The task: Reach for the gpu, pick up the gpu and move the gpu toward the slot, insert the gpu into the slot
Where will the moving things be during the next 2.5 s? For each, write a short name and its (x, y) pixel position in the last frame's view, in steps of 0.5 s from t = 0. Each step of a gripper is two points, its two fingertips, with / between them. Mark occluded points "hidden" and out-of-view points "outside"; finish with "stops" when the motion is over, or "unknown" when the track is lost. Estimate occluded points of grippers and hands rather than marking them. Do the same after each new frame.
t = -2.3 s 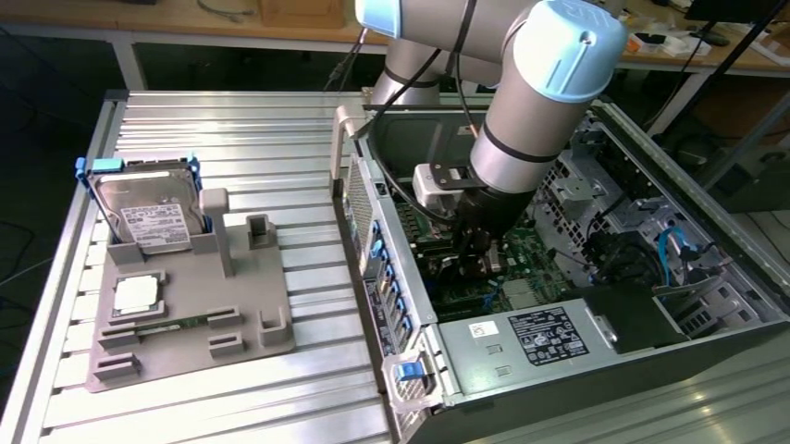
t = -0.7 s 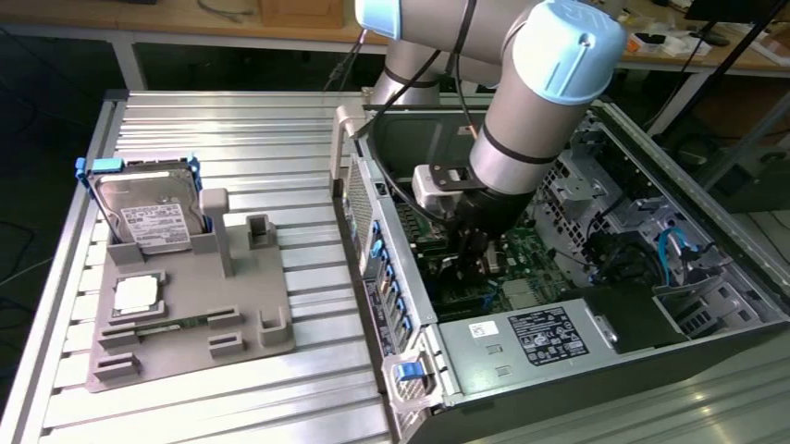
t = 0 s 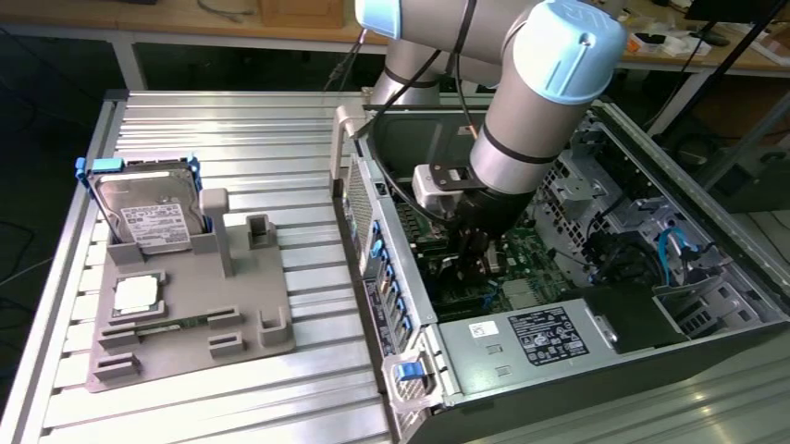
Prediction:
gripper: (450, 260)/(456, 280) (451, 258)/(458, 278) (452, 256)/(459, 276) (454, 253)/(461, 273) (456, 249)/(463, 269) (458, 245)/(465, 265)

